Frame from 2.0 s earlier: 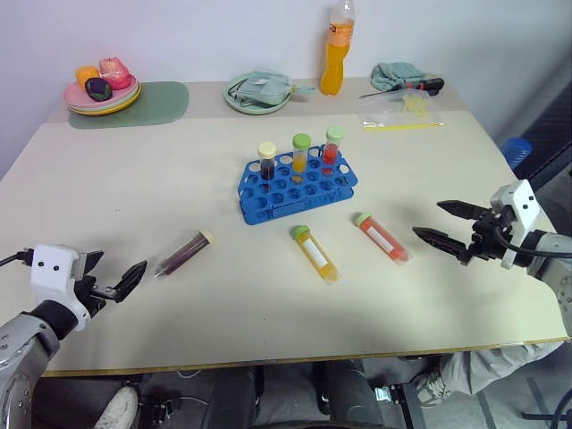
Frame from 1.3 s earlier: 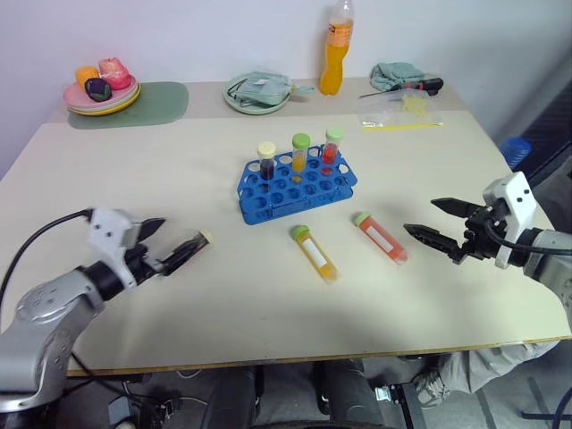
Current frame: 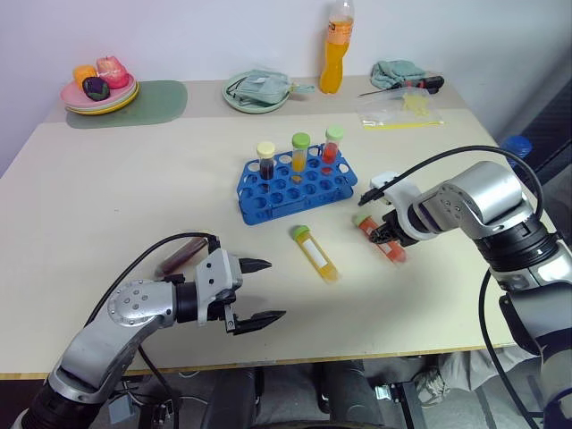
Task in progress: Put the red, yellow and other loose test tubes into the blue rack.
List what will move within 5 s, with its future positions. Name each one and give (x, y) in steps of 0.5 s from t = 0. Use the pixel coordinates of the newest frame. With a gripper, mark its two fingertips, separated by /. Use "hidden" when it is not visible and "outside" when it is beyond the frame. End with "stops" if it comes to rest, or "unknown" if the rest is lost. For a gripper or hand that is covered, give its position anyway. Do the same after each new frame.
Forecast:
red test tube with green cap: (382, 238) (334, 152) (350, 148) (346, 154) (344, 159) (345, 170) stops
yellow test tube with green cap: (316, 255) (316, 255) (316, 255) (316, 255) (316, 255) (316, 255) (316, 255) (316, 255) (315, 230) (314, 189) (313, 148)
left gripper: (272, 265)/(286, 312) (234, 187)/(268, 214) (266, 189)/(298, 218) (267, 196)/(299, 223) (268, 198)/(299, 225) (251, 201)/(282, 230) (239, 234)/(255, 272) (241, 256)/(252, 300) (244, 246)/(261, 286) (247, 224)/(273, 255) (250, 201)/(284, 225)
right gripper: (371, 240)/(386, 230) (322, 148)/(345, 143) (342, 142)/(361, 144) (338, 148)/(356, 149) (336, 154)/(354, 154) (349, 159)/(382, 149) (317, 221)/(344, 203) (302, 251)/(325, 233) (303, 230)/(322, 217) (304, 189)/(323, 180) (305, 147)/(324, 143)

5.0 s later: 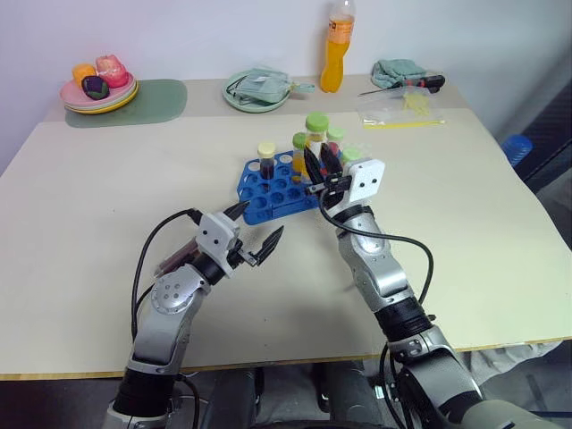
yellow test tube with green cap: (313, 148) (313, 164) (311, 164) (312, 169) (311, 180) (311, 180) (311, 180) (313, 180) (318, 181) stops
dark test tube with cream cap: (183, 254) (183, 254) (183, 254) (183, 254) (183, 254) (183, 253) (186, 238) (223, 191) (278, 172) (287, 176) (285, 185)
left gripper: (250, 201)/(284, 225) (248, 200)/(282, 224) (249, 198)/(283, 223) (250, 198)/(285, 224) (203, 198)/(234, 223) (176, 240)/(202, 254) (180, 230)/(197, 242) (219, 183)/(235, 194) (269, 166)/(288, 173) (278, 172)/(298, 177) (274, 164)/(307, 180)
right gripper: (305, 147)/(324, 143) (306, 162)/(324, 159) (304, 161)/(321, 158) (300, 169)/(322, 164) (302, 211)/(324, 176) (302, 264)/(308, 218) (295, 268)/(302, 222) (296, 252)/(310, 213) (304, 228)/(329, 205) stops

